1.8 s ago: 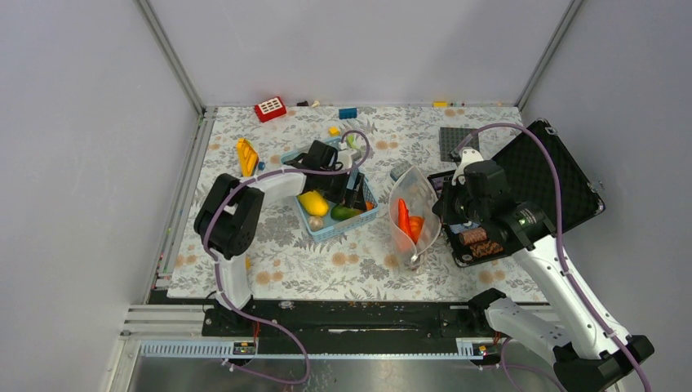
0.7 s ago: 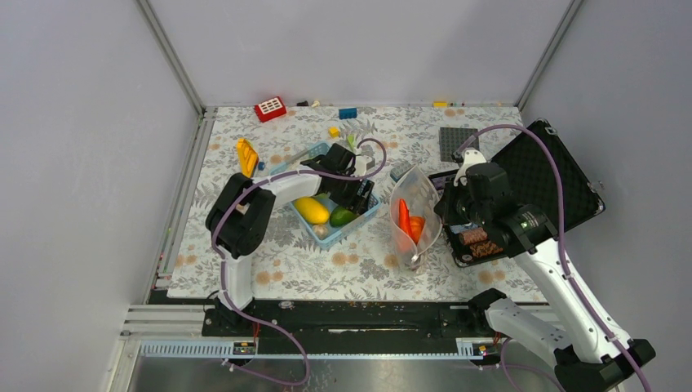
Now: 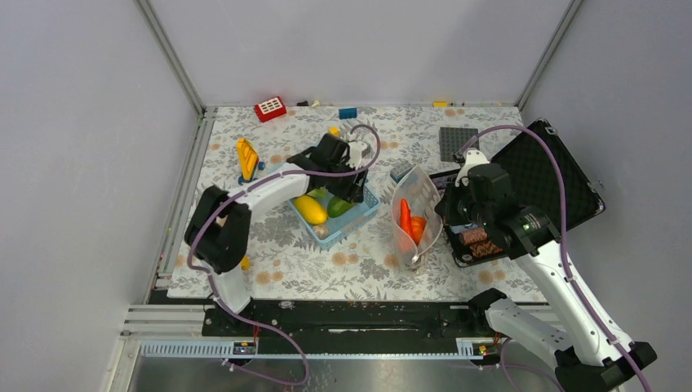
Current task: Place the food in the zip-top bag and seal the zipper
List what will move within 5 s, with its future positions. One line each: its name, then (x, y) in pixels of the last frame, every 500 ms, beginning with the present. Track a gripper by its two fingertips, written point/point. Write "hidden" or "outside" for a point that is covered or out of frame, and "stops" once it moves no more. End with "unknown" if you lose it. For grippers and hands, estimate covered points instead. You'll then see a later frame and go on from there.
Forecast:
green and orange mango: (344, 203) (371, 187) (398, 171) (405, 175) (405, 179) (405, 182) (405, 186) (405, 190) (404, 193) (404, 197) (404, 201)
yellow oblong fruit: (310, 209) (311, 210) (311, 211) (316, 210) (322, 210) (328, 209) (334, 208) (339, 207) (345, 206) (351, 205) (357, 204)
left gripper: (346, 197)/(360, 203) (378, 181)/(378, 194) (409, 165)/(396, 186) (420, 167)/(403, 190) (420, 169)/(403, 192) (420, 171)/(403, 195) (420, 174)/(403, 197) (419, 176)/(403, 199) (419, 179)/(403, 202) stops

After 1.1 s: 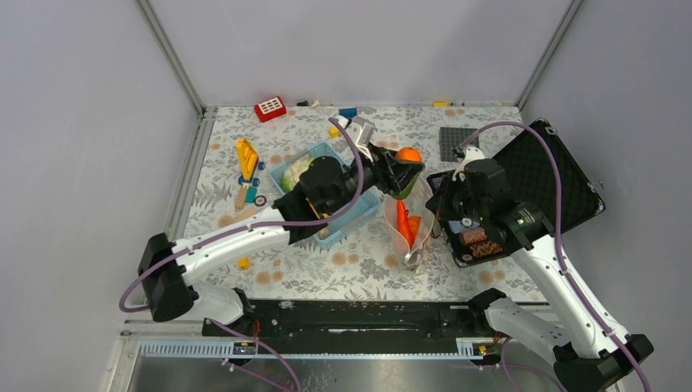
green and orange mango: (405, 172) (405, 176) (405, 179) (405, 183) (405, 187) (404, 190) (404, 194) (404, 198) (404, 201) (404, 205) (404, 209)
yellow oblong fruit: (311, 211) (317, 210) (323, 209) (329, 208) (335, 208) (341, 207) (347, 206) (352, 205) (358, 204) (364, 203) (370, 202)
left gripper: (421, 165)/(403, 188) (420, 167)/(403, 191) (420, 170)/(403, 193) (420, 172)/(403, 195) (420, 175)/(403, 198) (419, 177)/(403, 200) (419, 179)/(403, 202) (419, 182)/(403, 204) (419, 184)/(403, 207) stops

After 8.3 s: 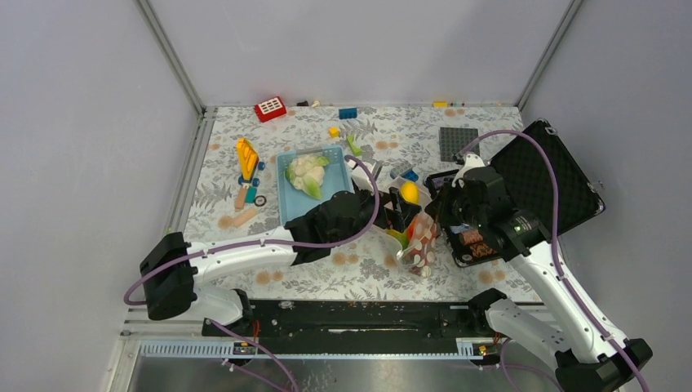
yellow oblong fruit: (409, 196) (407, 203) (405, 210) (404, 218) (402, 225) (400, 232) (399, 239) stops
left gripper: (416, 206)/(402, 226) (399, 209)/(390, 226) (381, 212)/(377, 225) (363, 216)/(365, 224) (345, 219)/(352, 224) (327, 223)/(339, 223) (310, 226)/(327, 222) (301, 225)/(321, 220) (300, 222)/(320, 218) (301, 220)/(320, 217) (305, 226)/(321, 223)

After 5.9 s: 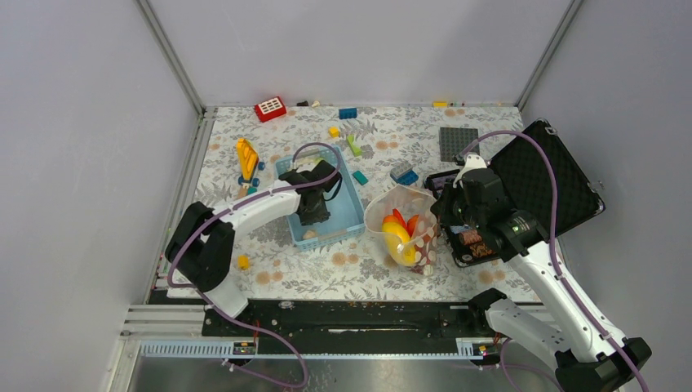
green and orange mango: (393, 226) (393, 226) (393, 226) (393, 226) (393, 226) (393, 226) (393, 227) (394, 227) (398, 227) (379, 235) (376, 238)
small garlic bulb: (309, 234) (310, 234) (315, 234) (316, 232) (339, 209) hidden hidden hidden (407, 208) (378, 211) (377, 220)
long red-orange pepper: (401, 224) (401, 224) (401, 224) (401, 224) (401, 224) (401, 224) (401, 224) (402, 225) (409, 224) (395, 232) (383, 233)
round orange-red tomato: (413, 225) (413, 225) (413, 225) (413, 225) (413, 225) (413, 225) (414, 226) (415, 226) (419, 219) (395, 215) (394, 221)
left gripper: (304, 225)/(320, 222) (301, 231)/(322, 228) (305, 234)/(324, 231) (305, 230)/(325, 227) (335, 211)/(346, 205) (372, 218)/(387, 210) (383, 218)/(399, 207) (371, 208)/(385, 193) (342, 192)/(343, 170) (323, 192)/(325, 172) (318, 188)/(331, 179)
right gripper: (431, 208)/(435, 214) (431, 208)/(435, 214) (432, 208)/(436, 214) (432, 208)/(436, 214) (432, 208)/(436, 214) (432, 208)/(436, 214) (432, 207)/(436, 214) (432, 206)/(436, 213) (426, 201)/(430, 208) (412, 198)/(416, 204) (418, 202)/(423, 207)

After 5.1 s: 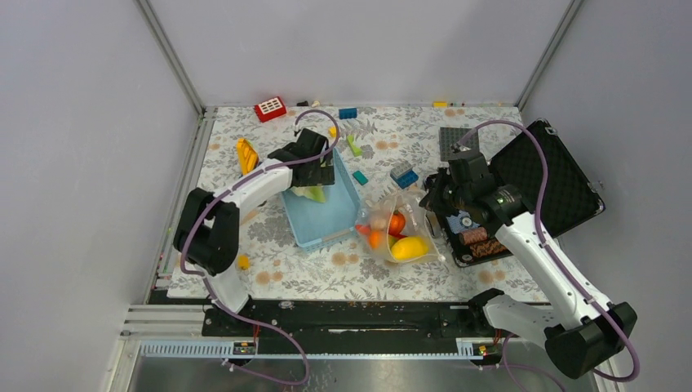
clear polka-dot zip-top bag: (398, 230) (405, 221) (410, 212) (409, 208) (399, 209) (389, 210) (387, 210) (387, 210) (387, 210) (393, 219) (394, 221)
green and orange mango: (376, 238) (385, 225) (393, 211) (394, 204) (389, 205) (381, 207) (381, 207) (381, 207) (381, 207) (377, 222) (380, 225)
yellow oblong fruit: (410, 248) (410, 241) (408, 234) (404, 230) (397, 230) (388, 229) (389, 229) (390, 230) (390, 230) (394, 242) (396, 244)
small garlic bulb: (377, 221) (391, 211) (404, 201) (410, 195) (407, 196) (397, 201) hidden hidden hidden hidden hidden
white cauliflower with green leaves: (307, 182) (308, 179) (310, 175) (313, 172) (319, 170) (333, 184) (318, 195) (306, 197) (328, 190) (369, 195) (366, 198)
long red-orange pepper: (382, 233) (392, 225) (403, 216) (406, 211) (400, 210) (396, 214) (397, 214) hidden hidden (396, 226) (398, 228)
round orange-red tomato: (395, 222) (404, 219) (413, 214) (417, 213) (415, 214) (411, 215) (410, 216) (410, 218) (410, 218) (405, 225) (407, 227)
left gripper: (318, 187)/(332, 180) (314, 184)/(329, 178) (310, 181)/(325, 176) (308, 181)/(323, 175) (309, 186)/(322, 175) (321, 204)/(331, 191) (306, 217)/(318, 203) (295, 222)/(307, 206) (315, 210)/(328, 198) (352, 215)/(368, 202) (348, 222)/(364, 211)
right gripper: (419, 203)/(425, 208) (428, 202)/(433, 208) (435, 202)/(440, 208) (434, 201)/(439, 208) (424, 201)/(429, 207) (401, 197)/(406, 204) (378, 191)/(384, 198) (362, 180)/(368, 186) (364, 179)/(370, 185) (384, 180)/(388, 188) (387, 185)/(392, 193)

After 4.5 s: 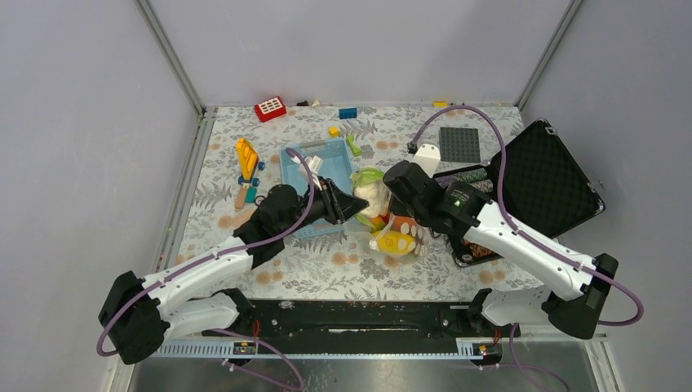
clear polka-dot zip-top bag: (394, 219) (394, 221) (394, 224) (398, 229) (399, 229) (388, 225) (389, 236) (391, 252) stops
green and orange mango: (377, 222) (380, 225) hidden hidden hidden hidden hidden (387, 257) stops
yellow oblong fruit: (394, 243) (396, 244) (399, 245) (403, 246) (401, 252) (391, 248) (383, 258) (377, 270) stops
white cauliflower with green leaves: (370, 195) (366, 198) (375, 216) (383, 223) (385, 222) (379, 215) (381, 220) (383, 227) stops
long red-orange pepper: (396, 226) (398, 228) (400, 230) hidden hidden hidden hidden (397, 274) stops
round orange-red tomato: (405, 225) (407, 227) (409, 229) (414, 234) (416, 241) hidden hidden (408, 256) stops
left gripper: (353, 215)/(369, 203) (348, 222)/(364, 211) (359, 233)/(373, 224) (376, 233)/(381, 225) (379, 231)/(382, 221) (377, 220)/(383, 209) (372, 228)/(385, 218) (367, 241)/(389, 231) (365, 249)/(384, 240) (367, 255)/(379, 247) (367, 259)/(375, 251)
right gripper: (384, 180)/(388, 188) (387, 185)/(392, 193) (392, 193)/(396, 200) (393, 211)/(397, 219) (382, 211)/(388, 217) (381, 216)/(386, 222) stops

